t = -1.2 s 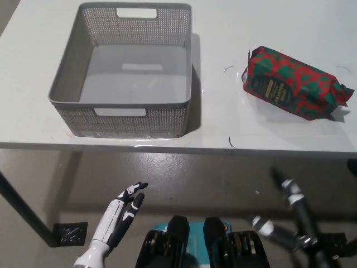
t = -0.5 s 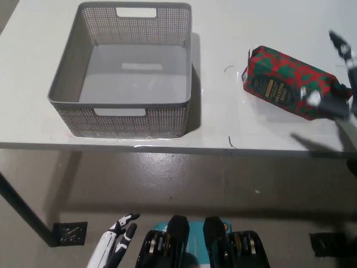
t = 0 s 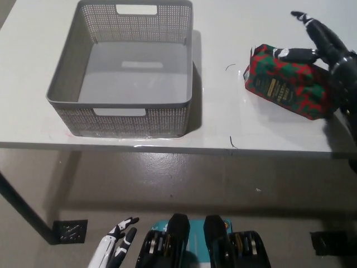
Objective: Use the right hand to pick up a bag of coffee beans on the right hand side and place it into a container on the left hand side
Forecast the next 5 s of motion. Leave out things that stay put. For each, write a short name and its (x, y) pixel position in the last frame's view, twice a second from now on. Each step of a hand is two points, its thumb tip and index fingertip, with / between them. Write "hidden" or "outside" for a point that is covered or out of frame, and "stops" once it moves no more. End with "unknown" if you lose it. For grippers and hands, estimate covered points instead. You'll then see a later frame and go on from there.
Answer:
red and green coffee bag: (296, 83) (296, 83) (296, 83) (296, 83) (296, 83) (294, 85) (292, 85) (291, 80) (278, 50) (237, 8) (176, 0)
left robot hand: (135, 228)/(139, 219) (132, 226)/(136, 216) (130, 223)/(134, 213) (130, 221)/(134, 211) (129, 218)/(133, 209) (129, 213)/(133, 204) (130, 209)/(134, 199) (130, 209)/(134, 200) (130, 212)/(134, 203) (130, 215)/(134, 206) (134, 216)/(138, 207)
right robot hand: (266, 52)/(291, 13) (266, 54)/(288, 18) (268, 58)/(287, 24) (268, 55)/(285, 22) (267, 74)/(283, 42) (268, 98)/(283, 69) (266, 97)/(281, 68) (265, 88)/(280, 57) (256, 56)/(267, 29) (243, 17)/(252, 0) outside

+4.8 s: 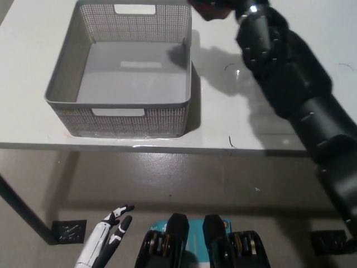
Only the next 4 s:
red and green coffee bag: (201, 0) (138, 1) (128, 66) (125, 88) stops
left robot hand: (131, 216)/(134, 207) (138, 217)/(143, 207) (145, 220)/(149, 210) (149, 225)/(152, 214) (150, 228)/(153, 218) (148, 224)/(152, 215) (143, 216)/(150, 209) (142, 218)/(149, 211) (139, 214)/(145, 207)
right robot hand: outside (107, 0)/(122, 0) (120, 15)/(134, 0) (174, 9)/(199, 0) (249, 42)/(282, 9) (283, 142)/(313, 72) (259, 223)/(287, 176) (247, 243)/(272, 201) (244, 240)/(269, 198)

